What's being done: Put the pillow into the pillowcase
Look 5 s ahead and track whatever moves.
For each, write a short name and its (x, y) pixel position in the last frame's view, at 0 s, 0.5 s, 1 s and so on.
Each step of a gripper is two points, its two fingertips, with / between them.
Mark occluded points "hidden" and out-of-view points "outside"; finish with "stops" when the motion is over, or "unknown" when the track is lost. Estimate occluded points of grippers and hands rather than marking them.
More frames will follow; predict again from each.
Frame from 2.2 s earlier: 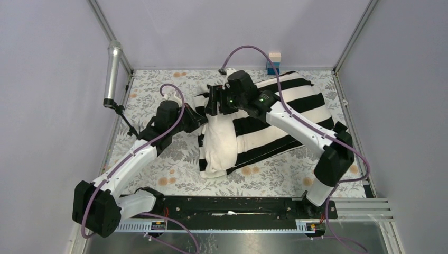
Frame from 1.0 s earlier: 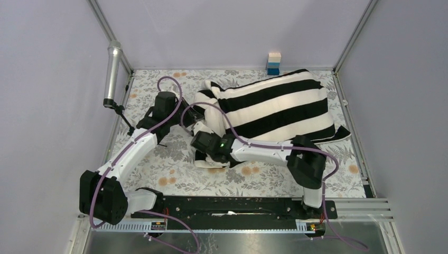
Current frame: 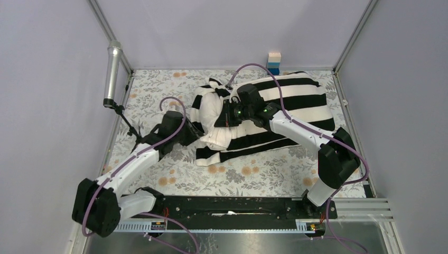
robot's left gripper: (199, 136)/(202, 134) (205, 138)/(209, 135) (206, 136)/(210, 133) (205, 128)/(206, 128) (203, 127)/(204, 127) (211, 125)/(211, 125) (203, 126)/(203, 126) (201, 127)/(201, 127) (200, 123)/(200, 123) (215, 114)/(215, 114) (214, 132)/(214, 132)
robot's right gripper: (215, 125)/(215, 125) (215, 125)/(215, 125) (215, 124)/(215, 124) (219, 116)/(219, 116) (218, 109)/(218, 109) (215, 114)/(215, 114) (202, 119)/(211, 115) (202, 127)/(214, 116) (207, 121)/(207, 121) (213, 118)/(213, 118) (202, 122)/(212, 118)

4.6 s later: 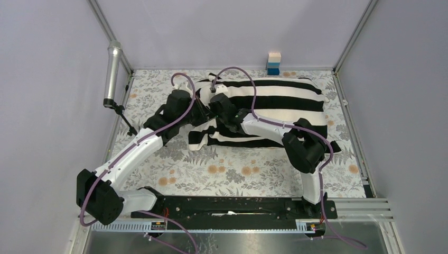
robot's left gripper: (216, 115)/(216, 115) (209, 136)/(209, 136) (185, 126)/(185, 126) (182, 125)/(186, 121) (193, 129)/(198, 125) (197, 125)/(197, 125) (198, 120)/(199, 120) (200, 117)/(200, 117) (201, 108)/(202, 108) (212, 107)/(212, 107) (205, 115)/(205, 115)
robot's right gripper: (213, 117)/(213, 117) (203, 119)/(213, 115) (191, 112)/(209, 101) (208, 127)/(211, 125) (210, 125)/(210, 125) (199, 126)/(211, 121) (198, 130)/(213, 116) (202, 131)/(212, 120) (211, 110)/(211, 110) (206, 114)/(206, 114) (201, 116)/(212, 115)

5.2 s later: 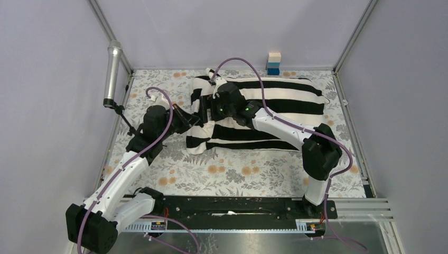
robot's left gripper: (199, 118)/(199, 118) (199, 119)/(199, 119) (208, 120)/(208, 120) (210, 136)/(210, 136) (187, 107)/(195, 103) (180, 107)/(190, 101) (189, 115)/(198, 112) (191, 108)/(191, 108) (209, 101)/(209, 101) (192, 109)/(200, 107) (189, 98)/(195, 97)
robot's right gripper: (198, 117)/(212, 113) (203, 120)/(203, 120) (201, 127)/(201, 127) (201, 122)/(205, 121) (203, 109)/(219, 106) (205, 110)/(222, 105) (214, 115)/(215, 114) (213, 114)/(215, 114) (211, 111)/(213, 111) (214, 115)/(216, 115) (214, 116)/(216, 116)

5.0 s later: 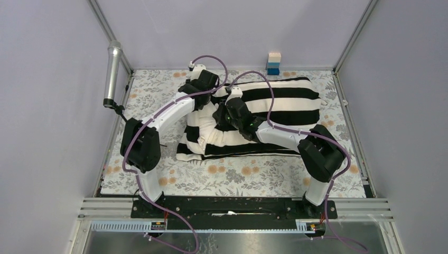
robot's left gripper: (190, 98)/(195, 97) (195, 90)/(195, 90) (209, 92)/(209, 92) (209, 100)/(210, 100) (193, 93)/(202, 89) (187, 126)/(197, 123) (187, 127)/(187, 127) (198, 117)/(199, 117) (224, 107)/(224, 107) (194, 106)/(203, 103) (187, 110)/(187, 110)
robot's right gripper: (214, 116)/(216, 116) (214, 115)/(216, 115) (213, 113)/(215, 113) (213, 109)/(214, 109) (209, 110)/(220, 109) (203, 126)/(220, 117) (204, 132)/(216, 126) (217, 119)/(217, 119) (210, 115)/(210, 115) (213, 122)/(213, 122) (217, 124)/(217, 124)

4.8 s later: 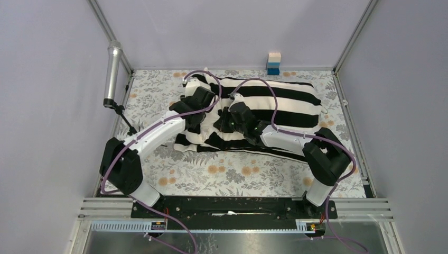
black and white striped pillowcase: (252, 117) (253, 118) (252, 118) (252, 118) (252, 118) (252, 117) (253, 117) (255, 118) (256, 120) (259, 125) (260, 126)
white pillow: (253, 115) (254, 116) (253, 116) (253, 116) (253, 116) (253, 115) (254, 115) (255, 117) (257, 119) (260, 123) (260, 123)
robot's left gripper: (189, 112)/(195, 111) (191, 102)/(191, 102) (193, 102)/(193, 102) (194, 105)/(195, 105) (205, 109)/(206, 109) (205, 111)/(205, 111) (203, 100)/(203, 100) (202, 97)/(202, 97) (206, 100)/(206, 100) (219, 119)/(220, 118) (200, 118)/(208, 116)
robot's right gripper: (216, 124)/(216, 124) (204, 116)/(214, 113) (201, 110)/(202, 110) (193, 122)/(193, 122) (194, 119)/(194, 119) (195, 120)/(196, 120) (197, 110)/(203, 110) (202, 107)/(214, 107) (212, 104)/(220, 104) (219, 104)/(232, 102) (218, 111)/(226, 109)

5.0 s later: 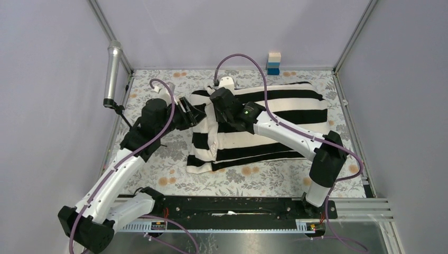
black and white striped pillowcase: (260, 126) (260, 126) (260, 126) (259, 126) (258, 125) (257, 125) (255, 121) stops
white pillow: (260, 123) (260, 123) (260, 123) (260, 123) (259, 123) (258, 122) (256, 120) stops
robot's left gripper: (197, 116)/(205, 114) (199, 107)/(203, 106) (198, 101)/(202, 100) (199, 116)/(207, 115) (210, 92)/(210, 92) (190, 116)/(201, 114) (194, 109)/(194, 109) (205, 110)/(205, 110) (209, 122)/(209, 122) stops
robot's right gripper: (219, 112)/(226, 110) (214, 109)/(227, 105) (213, 115)/(226, 111) (219, 113)/(221, 113) (215, 111)/(217, 111) (214, 108)/(215, 108) (214, 108)/(215, 108) (211, 104)/(212, 105) (215, 106)/(216, 107) (218, 108)/(220, 108) (214, 104)/(217, 103)

